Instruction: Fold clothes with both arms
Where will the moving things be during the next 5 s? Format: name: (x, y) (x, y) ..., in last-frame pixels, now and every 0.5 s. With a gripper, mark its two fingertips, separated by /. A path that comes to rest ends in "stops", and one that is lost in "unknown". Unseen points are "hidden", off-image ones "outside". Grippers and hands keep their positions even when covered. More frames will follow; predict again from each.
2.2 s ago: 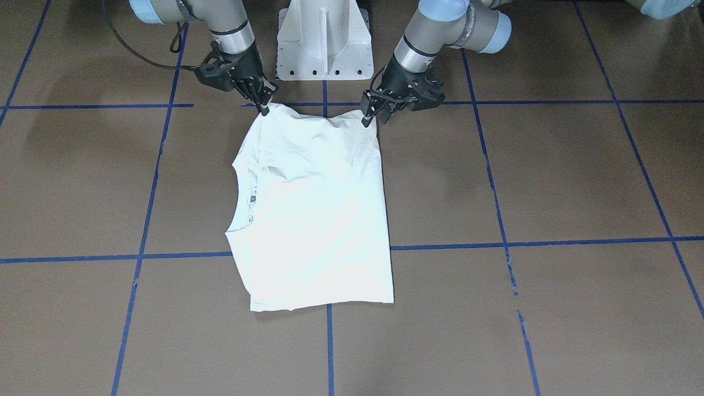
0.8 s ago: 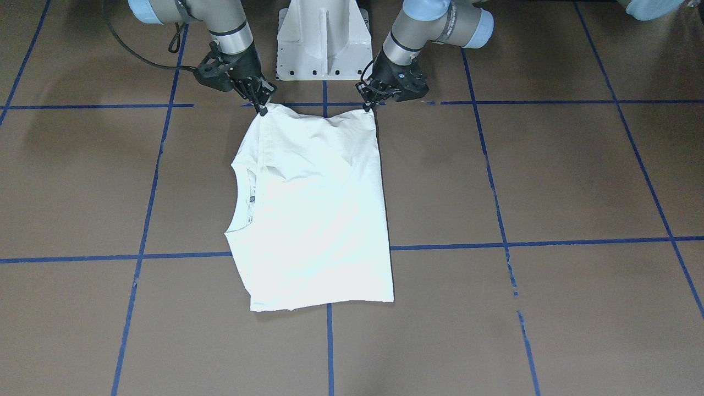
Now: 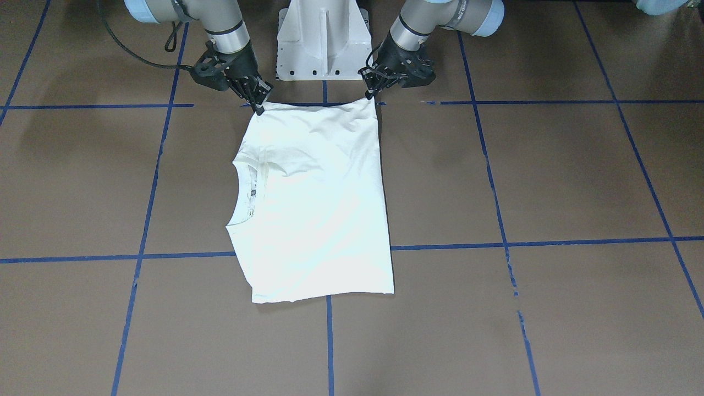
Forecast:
white T-shirt: (316, 205) (316, 210) (316, 215) (316, 220) (317, 225) (319, 230) (320, 234) stops
robot's left gripper: (369, 100)/(369, 100) (356, 80)/(355, 80) (357, 91)/(357, 91) (368, 163)/(368, 163) (373, 199)/(372, 200) (381, 228)/(380, 228) (387, 255)/(386, 256) (398, 243)/(383, 244) (404, 222)/(404, 222) (387, 214)/(387, 214) (369, 199)/(369, 199)
robot's right gripper: (262, 116)/(261, 116) (260, 101)/(259, 101) (252, 125)/(251, 125) (253, 190)/(252, 189) (260, 224)/(259, 224) (264, 247)/(263, 246) (267, 262)/(267, 262) (269, 267)/(268, 267) stops

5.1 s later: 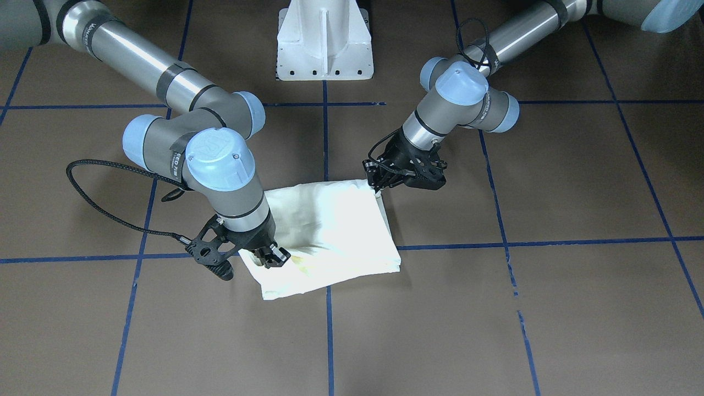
robot's left gripper: (368, 196)/(367, 196) (363, 177)/(362, 177) (362, 156)/(362, 156) (356, 150)/(356, 150) (347, 172)/(346, 172) (357, 185)/(357, 185) (367, 187)/(367, 187) (375, 186)/(375, 186) (402, 182)/(402, 182) (462, 182)/(462, 182) (615, 192)/(615, 192)
robot's right gripper: (271, 267)/(270, 267) (270, 268)/(269, 267) (268, 269)/(267, 269) (256, 279)/(239, 267) (234, 277)/(200, 253) (232, 274)/(198, 250) (234, 273)/(199, 249) (233, 272)/(200, 248) (226, 269)/(192, 246) (166, 244)/(132, 226) (24, 215)/outside

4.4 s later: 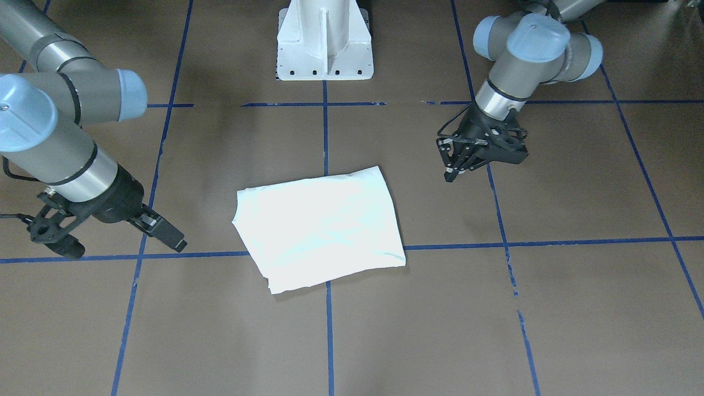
robot's left gripper: (443, 181)/(443, 181) (581, 190)/(581, 190) outside outside outside outside outside outside stops
robot's right gripper: (182, 250)/(150, 230) (54, 221)/(15, 211) outside outside outside stops

